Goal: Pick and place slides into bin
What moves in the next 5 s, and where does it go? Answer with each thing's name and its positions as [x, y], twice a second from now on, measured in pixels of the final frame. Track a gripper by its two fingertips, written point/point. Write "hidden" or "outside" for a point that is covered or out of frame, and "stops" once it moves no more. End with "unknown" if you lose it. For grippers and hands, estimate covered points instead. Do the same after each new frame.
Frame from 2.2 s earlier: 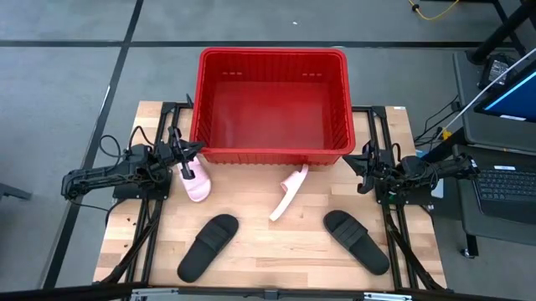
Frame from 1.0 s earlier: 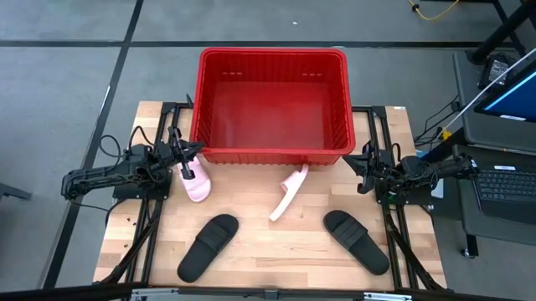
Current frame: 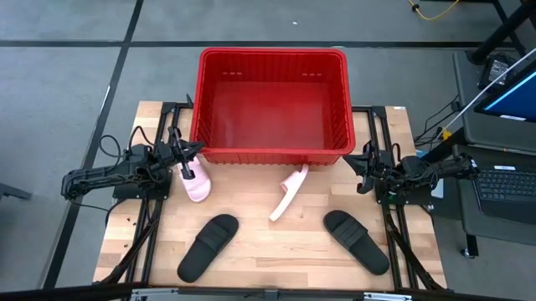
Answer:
robot's left gripper: [206, 143]/[206, 143] [205, 140]/[205, 141] [200, 139]/[200, 139] [198, 143]/[198, 143] [218, 172]/[218, 172] [219, 183]/[219, 183] [218, 207]/[218, 207] [218, 228]/[218, 229] [216, 235]/[217, 236] stops
robot's right gripper: [343, 156]/[343, 156] [343, 157]/[343, 157] [349, 160]/[349, 159] [344, 165]/[344, 164] [331, 170]/[331, 170] [330, 171]/[330, 170] [329, 172]/[329, 171] [324, 178]/[324, 178] stops

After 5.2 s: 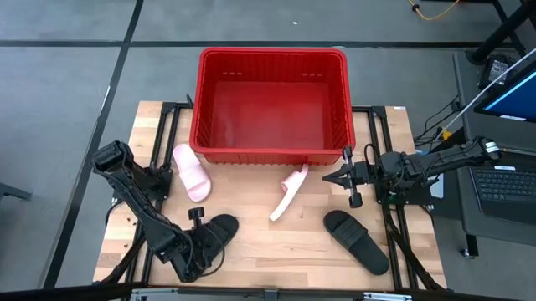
robot's left gripper: [218, 234]/[218, 234] [218, 230]/[219, 235] [217, 228]/[219, 238] [215, 230]/[216, 242] [214, 237]/[214, 250] [210, 240]/[211, 253] [211, 241]/[210, 254] [208, 233]/[207, 244] [211, 231]/[209, 242] stops

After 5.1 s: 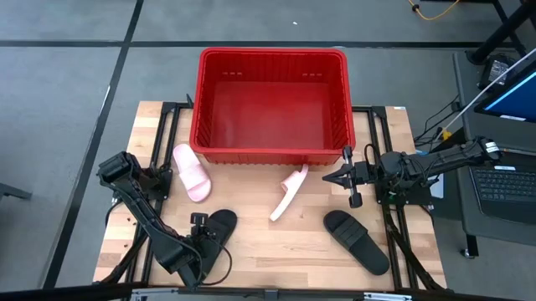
black slide sandal: [209, 245] [209, 245] [209, 244] [211, 242] [214, 239] [216, 236] [231, 214] [229, 169] [218, 120] [222, 100] [229, 95]
robot's left gripper: [212, 234]/[211, 241] [213, 234]/[211, 241] [214, 233]/[213, 238] [215, 233]/[215, 235] [213, 231]/[213, 231] [220, 214]/[220, 214] [239, 194]/[239, 194] [228, 144]/[228, 144] [213, 99]/[213, 100] [218, 80]/[218, 81] [224, 75]/[224, 75]
robot's right gripper: [322, 179]/[322, 178] [322, 179]/[322, 178] [322, 179]/[322, 178] [322, 179]/[322, 178] [322, 179]/[322, 178] [322, 179]/[322, 178] [322, 178]/[322, 178] [322, 178]/[322, 178] [322, 172]/[322, 172] [323, 168]/[323, 168] [323, 154]/[324, 154]

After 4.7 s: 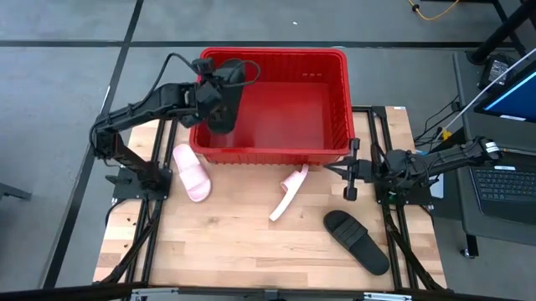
black slide sandal: [226, 96] [231, 94] [233, 94] [232, 100] [228, 107] [226, 113] [226, 116] stops
robot's left gripper: [223, 77]/[223, 78] [229, 75]/[229, 75] [229, 76]/[229, 76] [227, 85]/[227, 85] [225, 92]/[225, 93] [224, 98]/[224, 99] [225, 101]/[225, 101] [224, 104]/[224, 104] stops
robot's right gripper: [323, 165]/[323, 164] [324, 149]/[324, 149] [324, 145]/[324, 144] stops

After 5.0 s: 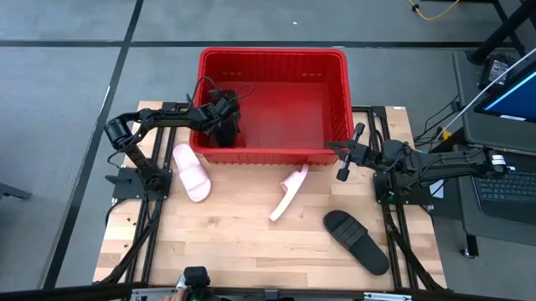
robot's left gripper: [225, 106]/[225, 107] [225, 106]/[225, 108] [226, 105]/[226, 110] [226, 106]/[226, 111] [226, 104]/[227, 110] [223, 100]/[224, 106] [224, 98]/[225, 104] [234, 121]/[234, 121] [238, 150]/[238, 150] [241, 184]/[241, 184] [243, 189]/[243, 189]
robot's right gripper: [324, 142]/[324, 142] [324, 142]/[324, 142] [324, 142]/[324, 142] [324, 143]/[324, 142] [324, 143]/[324, 142] [324, 143]/[324, 142] [324, 143]/[324, 142] [324, 143]/[324, 142] [322, 149]/[322, 149] [329, 181]/[328, 181] [344, 213]/[344, 213]

